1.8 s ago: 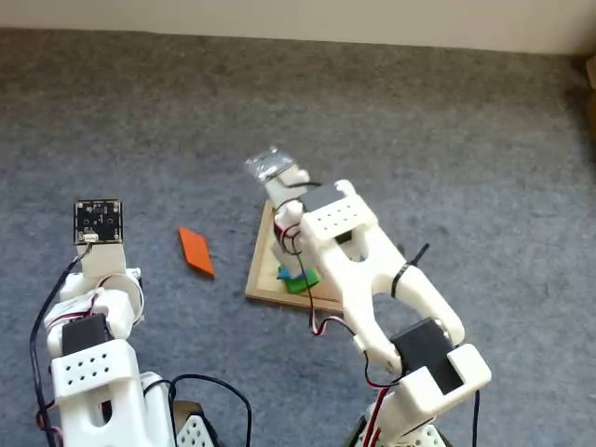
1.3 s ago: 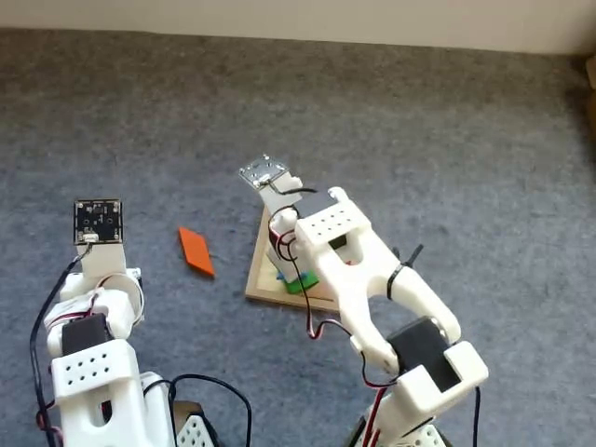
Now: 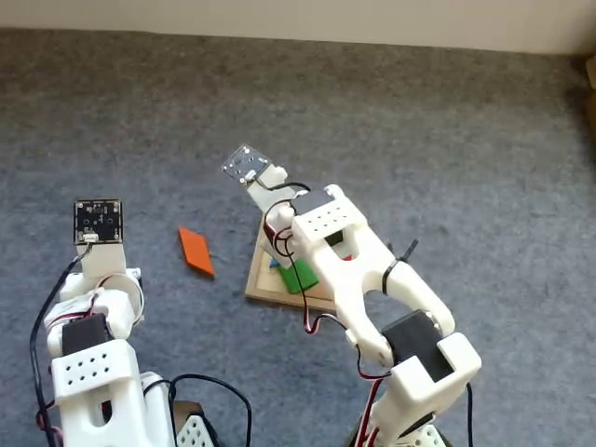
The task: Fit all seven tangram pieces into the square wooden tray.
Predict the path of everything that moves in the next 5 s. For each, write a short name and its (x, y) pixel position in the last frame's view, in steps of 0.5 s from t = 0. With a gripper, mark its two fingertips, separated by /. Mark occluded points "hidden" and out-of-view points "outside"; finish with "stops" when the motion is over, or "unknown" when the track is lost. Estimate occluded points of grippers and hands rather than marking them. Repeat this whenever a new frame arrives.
square wooden tray: (305, 256) (305, 256) (305, 256) (305, 256) (310, 260) (317, 265) stops
green square: (299, 275) (299, 275) (302, 274) (304, 274) (308, 278) (315, 283) stops
small blue triangle: (284, 260) (283, 258) (289, 254) (292, 252) hidden (301, 260) stops
small tan triangle: (322, 291) (322, 291) (322, 291) (322, 291) (327, 295) (335, 300) stops
right gripper: (286, 267)/(296, 260) (285, 268)/(295, 261) (302, 267)/(312, 260) (308, 269)/(317, 262) (307, 277)/(316, 269) (316, 281)/(325, 273) (318, 279)/(327, 272) (320, 278)/(330, 271) (345, 274)/(359, 266) (369, 268)/(397, 261) (368, 264)/(411, 262)

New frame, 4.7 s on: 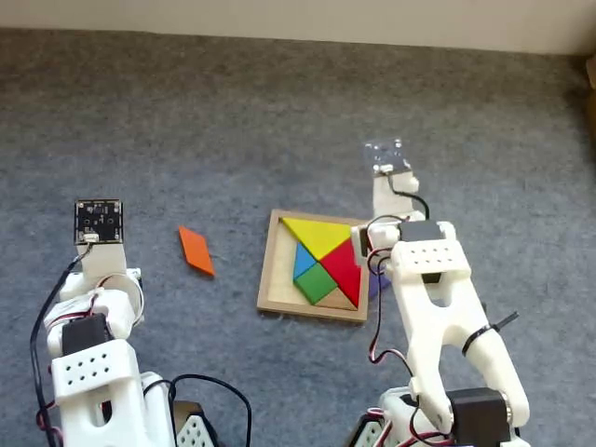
purple triangle: (384, 276) (384, 276) (384, 276) (384, 287) (389, 291) (393, 294) stops
right gripper: (370, 265)/(407, 261) (367, 263)/(413, 264) (370, 270)/(413, 276) (372, 277)/(417, 285) (375, 281)/(418, 292) (377, 284)/(418, 297) (379, 284)/(419, 299) (380, 284)/(420, 300) (380, 284)/(420, 300) (380, 281)/(420, 298) (380, 278)/(420, 295)

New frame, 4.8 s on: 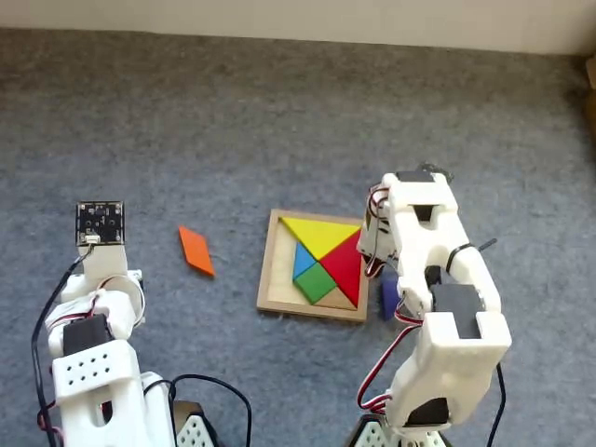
purple triangle: (394, 295) (391, 295) (388, 295) (383, 301) (378, 309) (378, 311) stops
right gripper: (381, 277)/(420, 295) (380, 279)/(420, 295) (379, 281)/(419, 294) (372, 288)/(415, 296) (365, 299)/(406, 297) (364, 309)/(399, 301) (365, 314)/(395, 303) (365, 316)/(391, 304) (364, 321)/(386, 307) stops

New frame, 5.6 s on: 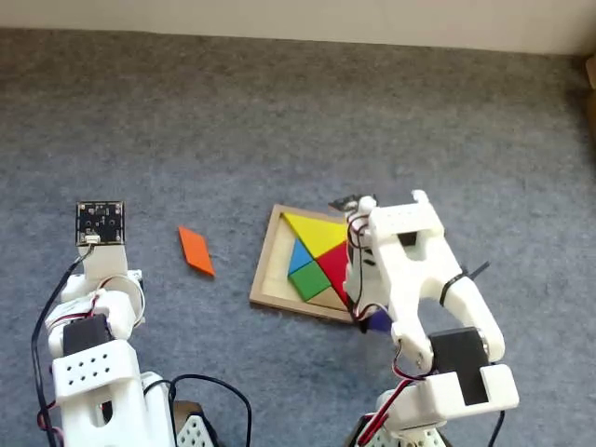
purple triangle: (378, 315) hidden hidden hidden hidden hidden (277, 281) stops
left gripper: (128, 281)/(117, 281) (128, 281)/(117, 281) (128, 281)/(117, 281) (128, 281)/(117, 281) (128, 281)/(117, 281) (128, 280)/(117, 280) (135, 275)/(120, 273) (175, 266)/(143, 261) (213, 261)/(168, 252) (216, 262)/(178, 254) (199, 258)/(173, 251)
right gripper: (367, 318)/(387, 306) (307, 299)/(328, 286) (272, 296)/(293, 282) (266, 301)/(288, 285) (267, 306)/(291, 287) (281, 298)/(306, 281) (342, 268)/(362, 259) (360, 240)/(376, 238) (365, 238)/(378, 237) stops

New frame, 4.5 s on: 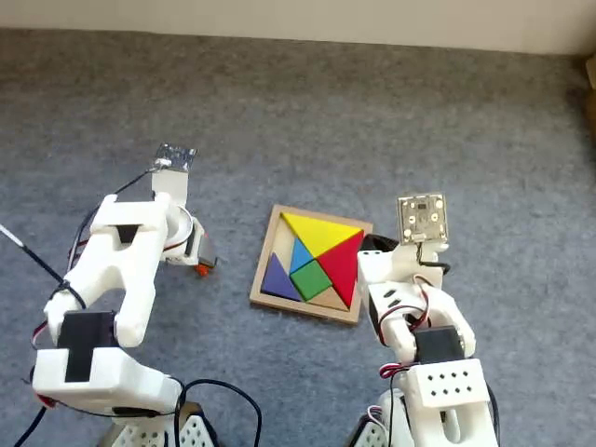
orange parallelogram: (194, 250) (186, 250) (186, 250) (186, 250) (186, 250) (188, 252) (237, 245) (274, 235) (283, 242) stops
left gripper: (216, 262)/(178, 254) (199, 258)/(173, 251) (210, 251)/(189, 245) (219, 242)/(195, 234) (210, 254)/(176, 242) (203, 257)/(177, 247) (250, 249)/(227, 242) (286, 239)/(263, 233) (296, 247)/(273, 241) stops
right gripper: (365, 238)/(378, 237) (365, 238)/(378, 237) (376, 235)/(388, 234) (388, 231)/(398, 229) (388, 228)/(398, 225) (388, 227)/(398, 224) (398, 226)/(407, 224) stops

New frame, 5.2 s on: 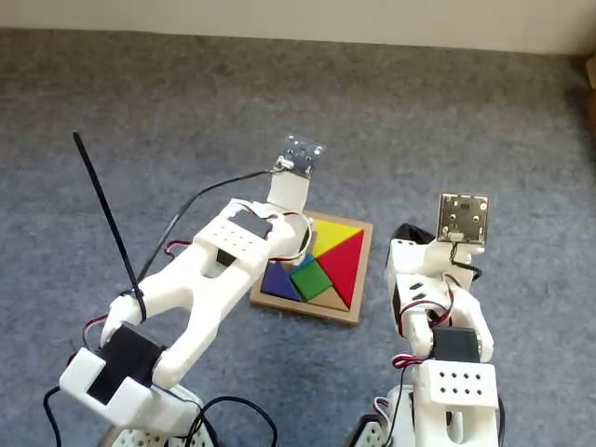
left gripper: (300, 250)/(273, 242) (305, 255)/(274, 246) (299, 253)/(271, 245) (292, 250)/(268, 244) (286, 247)/(265, 242) (281, 243)/(261, 239) (271, 239)/(253, 235) (252, 227)/(235, 224) (241, 214)/(228, 214) (216, 213)/(205, 217) (179, 226)/(169, 232)
right gripper: (400, 226)/(409, 224) (400, 226)/(409, 224) (400, 226)/(409, 224) (400, 226)/(409, 224) (400, 226)/(409, 224) (400, 226)/(409, 224) (400, 226)/(409, 224) (404, 226)/(412, 224) (406, 226)/(413, 225) (403, 234)/(409, 233) (403, 244)/(410, 243)

